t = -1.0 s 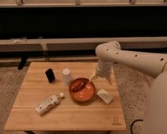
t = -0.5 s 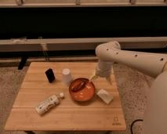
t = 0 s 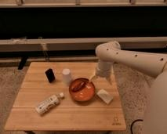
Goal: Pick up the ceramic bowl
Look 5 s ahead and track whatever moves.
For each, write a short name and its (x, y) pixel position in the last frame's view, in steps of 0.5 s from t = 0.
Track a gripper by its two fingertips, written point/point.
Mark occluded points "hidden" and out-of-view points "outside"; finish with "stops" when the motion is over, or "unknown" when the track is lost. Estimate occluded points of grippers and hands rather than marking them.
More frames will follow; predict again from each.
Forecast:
robot's right gripper: (90, 81)/(109, 83) (90, 81)/(109, 83) (91, 83)/(109, 84) (91, 84)/(109, 87) (90, 86)/(108, 88) (90, 87)/(107, 90) (89, 89)/(107, 91) (89, 90)/(107, 92) (89, 91)/(106, 93) (88, 92)/(106, 94) (88, 92)/(105, 95)

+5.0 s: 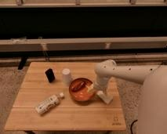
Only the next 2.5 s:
orange ceramic bowl: (82, 90) (82, 90) (85, 92) (84, 94) (85, 93) (85, 91)
brown wrapped snack bar: (79, 87) (79, 87) (81, 89) (80, 92) (82, 92) (82, 91)
robot's right gripper: (88, 92)/(105, 95) (89, 93)/(103, 96) (94, 95)/(98, 95) (96, 93)/(97, 93) (97, 91)/(98, 91) (97, 88)/(98, 88)

